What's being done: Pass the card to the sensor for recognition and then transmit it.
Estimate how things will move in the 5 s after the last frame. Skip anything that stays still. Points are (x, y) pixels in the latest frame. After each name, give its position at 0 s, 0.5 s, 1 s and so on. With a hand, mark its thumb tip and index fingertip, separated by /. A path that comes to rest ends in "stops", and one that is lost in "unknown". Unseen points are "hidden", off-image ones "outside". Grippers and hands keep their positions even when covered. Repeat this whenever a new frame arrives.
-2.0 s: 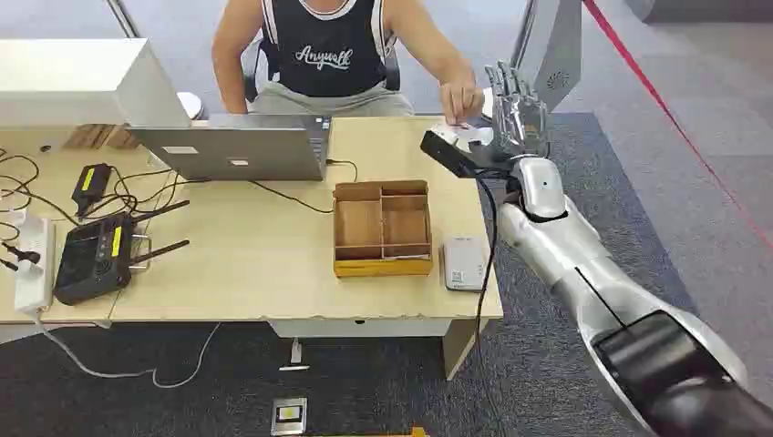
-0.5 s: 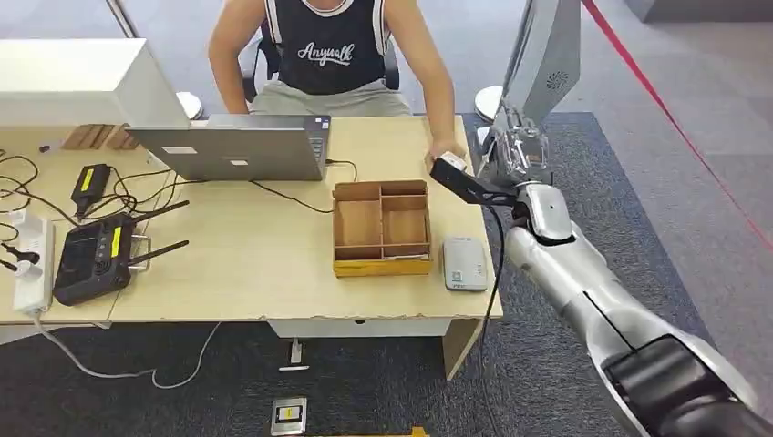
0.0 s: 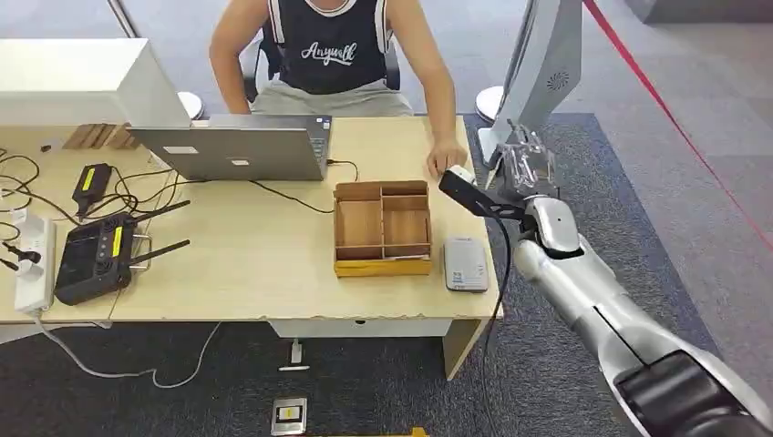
white printed card: (493, 175) (498, 225) (496, 250) (493, 259) (494, 265) (497, 269) (486, 210) (472, 137) (445, 105) (427, 112) (420, 121)
robot hand: (496, 163)/(502, 150) (498, 216)/(505, 204) (496, 241)/(502, 229) (491, 250)/(497, 238) (492, 256)/(498, 243) (497, 259)/(503, 247) (485, 200)/(492, 186) (470, 126)/(478, 110) (442, 96)/(450, 80) (424, 102)/(430, 85) (424, 109)/(417, 74)
human hand on the right: (430, 170)/(440, 176) (430, 171)/(438, 176) (430, 171)/(438, 176) (430, 172)/(438, 177) (430, 173)/(438, 177) (430, 173)/(438, 177) (432, 157)/(442, 163) (434, 138)/(445, 145) (421, 121)/(435, 128) (410, 115)/(424, 120) (402, 123)/(417, 128)

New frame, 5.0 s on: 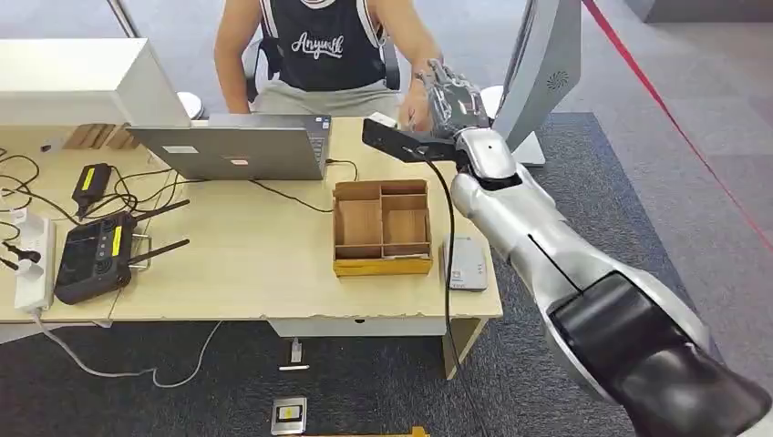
white printed card: (420, 121) (437, 159) hidden hidden hidden (435, 158) stops
robot hand: (424, 109)/(417, 74) (431, 113)/(420, 65) (382, 173)/(402, 124) (380, 204)/(391, 156) (378, 235)/(380, 187) (377, 267)/(370, 218) (377, 280)/(373, 233) (393, 273)/(390, 219) (410, 267)/(407, 204) (409, 271)/(407, 209) (406, 272)/(405, 211)
human hand on the right: (402, 123)/(417, 128) (429, 135)/(447, 155) (430, 141)/(455, 163) stops

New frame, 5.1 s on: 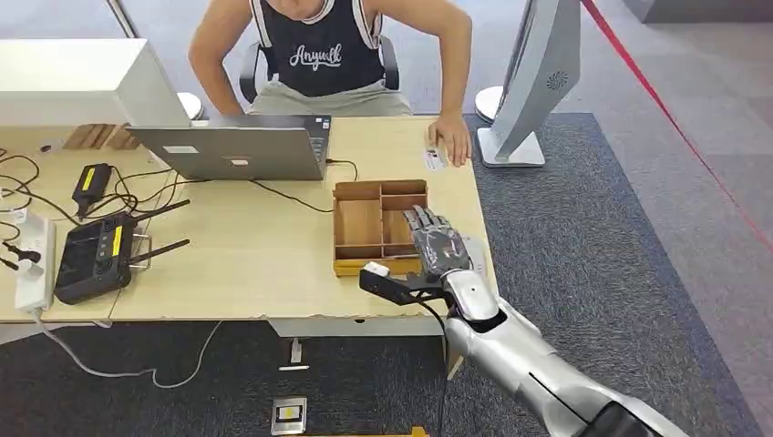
tan card: (407, 256) (407, 256) (412, 225) (418, 194) (423, 163) (422, 127) (423, 100) (425, 94) (415, 112) (385, 172) (381, 178)
robot hand: (406, 272)/(405, 211) (397, 260)/(402, 241) (406, 223)/(412, 206) (415, 186)/(422, 170) (424, 150)/(431, 134) (422, 113)/(430, 96) (423, 87)/(429, 66) (424, 87)/(429, 56) (425, 102)/(433, 50) (444, 100)/(468, 28) (484, 68)/(535, 7)
human hand on the right: (431, 144)/(457, 165) (431, 144)/(457, 165) (427, 138)/(448, 155) (422, 132)/(440, 144) (418, 126)/(432, 133) (405, 104)/(425, 104) (403, 90)/(422, 89) (412, 92)/(424, 93) (409, 112)/(420, 115) (391, 166)/(404, 191) (390, 170)/(402, 190)

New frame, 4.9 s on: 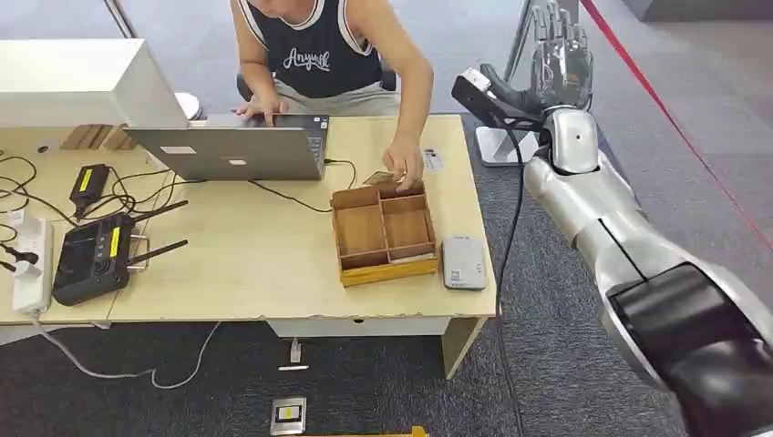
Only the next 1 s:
robot's right hand: (538, 38) (689, 116) outside

